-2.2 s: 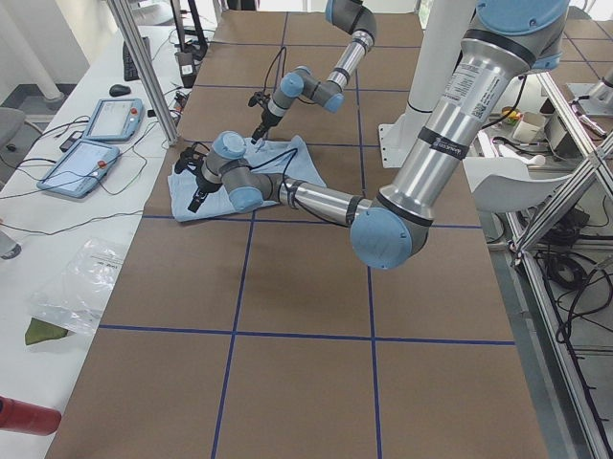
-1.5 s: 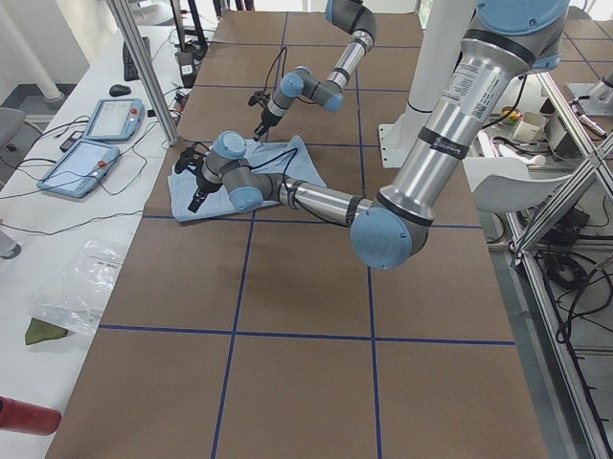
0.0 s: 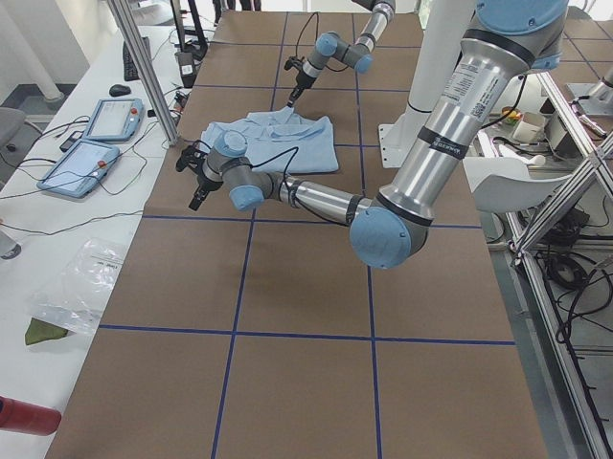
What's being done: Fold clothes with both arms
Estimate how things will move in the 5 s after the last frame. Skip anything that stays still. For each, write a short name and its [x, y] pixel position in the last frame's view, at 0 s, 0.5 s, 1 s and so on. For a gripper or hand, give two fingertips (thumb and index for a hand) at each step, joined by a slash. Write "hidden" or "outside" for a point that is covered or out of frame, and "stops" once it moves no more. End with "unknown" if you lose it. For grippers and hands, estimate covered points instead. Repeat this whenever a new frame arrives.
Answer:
robot's right gripper: [289, 107]/[289, 107] [285, 113]/[289, 106] [283, 114]/[285, 102] [284, 116]/[281, 103] [293, 127]/[287, 113] [302, 136]/[294, 123] [308, 140]/[302, 132] [304, 135]/[304, 135] [306, 120]/[306, 120] [311, 107]/[311, 106] [306, 111]/[301, 101]

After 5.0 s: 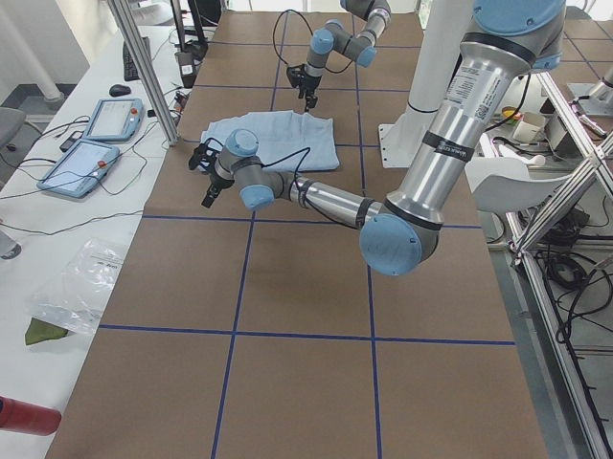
robot's left gripper: [207, 204]/[219, 184] [267, 183]/[274, 162] [318, 171]/[319, 151] [333, 168]/[332, 155] [333, 168]/[332, 159] [333, 170]/[332, 161] [332, 167]/[331, 163] stops
robot's right gripper: [306, 112]/[301, 101] [306, 109]/[304, 98] [310, 101]/[309, 91] [310, 101]/[310, 91] [310, 102]/[310, 92] [311, 102]/[310, 92] [312, 103]/[311, 93] [320, 111]/[322, 101] [328, 124]/[336, 118] [326, 129]/[336, 123] [326, 130]/[334, 125]

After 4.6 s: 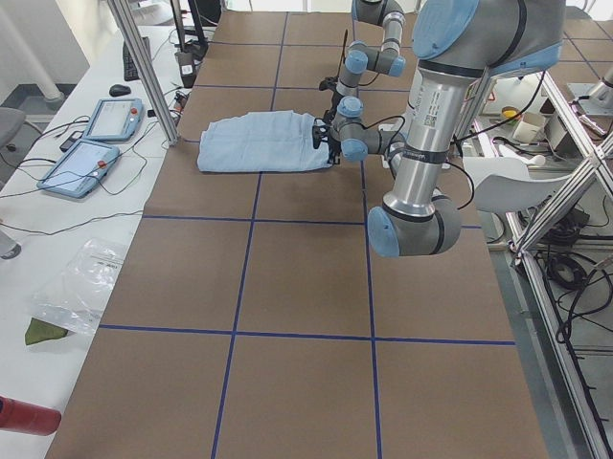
light blue shirt: [267, 142] [267, 142] [267, 142] [267, 142] [267, 142] [271, 141] [288, 137] [310, 135] [307, 137] [301, 139] [294, 141]
robot's left gripper: [330, 163]/[330, 163] [330, 163]/[330, 163] [330, 163]/[330, 163] [330, 163]/[330, 163] [330, 163]/[330, 163] [331, 154]/[331, 154] [347, 127]/[347, 127] [363, 117]/[363, 116] [347, 123]/[347, 123] [311, 128]/[311, 128] [280, 139]/[280, 139]
robot's right gripper: [326, 130]/[336, 124] [326, 130]/[334, 125] [325, 131]/[333, 126] [325, 132]/[333, 127] [327, 131]/[327, 131] [327, 126]/[327, 126] [347, 104]/[347, 104] [359, 87]/[359, 87] [340, 93]/[340, 93] [316, 99]/[316, 99] [297, 106]/[297, 106]

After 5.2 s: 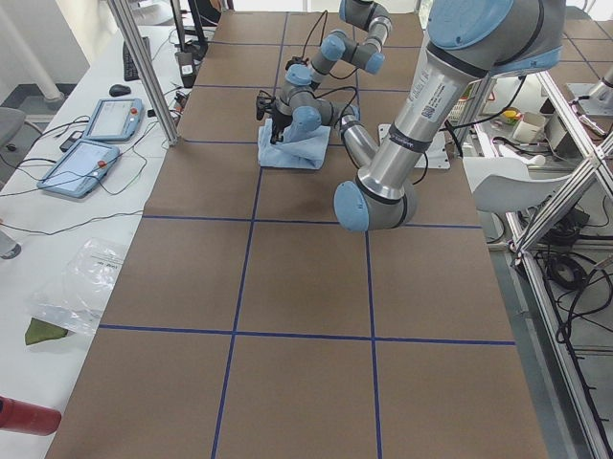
robot's left gripper: [273, 143]/[273, 142] [262, 154]/[262, 154] [258, 163]/[258, 161] [251, 165]/[254, 154] [252, 169]/[259, 151] [248, 170]/[257, 152] [248, 170]/[257, 153] [252, 171]/[260, 153] [269, 180]/[279, 162] [265, 210]/[284, 193] [276, 266]/[292, 243]
robot's right gripper: [290, 110]/[290, 110] [273, 121]/[273, 121] [266, 122]/[266, 121] [257, 119]/[263, 113] [269, 132]/[278, 121] [267, 144]/[275, 132] [249, 135]/[257, 121] [237, 115]/[243, 99] [249, 61]/[250, 46] [276, 21]/[271, 9] [306, 18]/[300, 9]

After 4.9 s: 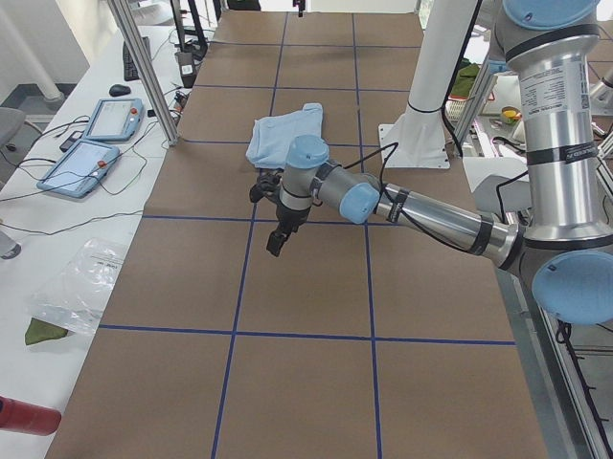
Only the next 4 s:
hand on the right: outside outside outside outside outside outside [109, 22]/[115, 26] [103, 27]/[109, 31] [91, 35]/[99, 41]
robot's left gripper: [275, 254]/[292, 232] [282, 307]/[296, 278] [321, 324]/[328, 291] [325, 326]/[333, 292] [318, 324]/[328, 290] [315, 322]/[325, 289] [315, 324]/[325, 291] [317, 328]/[327, 295] [319, 333]/[328, 299]
robot's right gripper: [300, 18]/[295, 9] [317, 14]/[313, 4] [318, 6]/outside [320, 6]/outside [325, 5]/outside stops

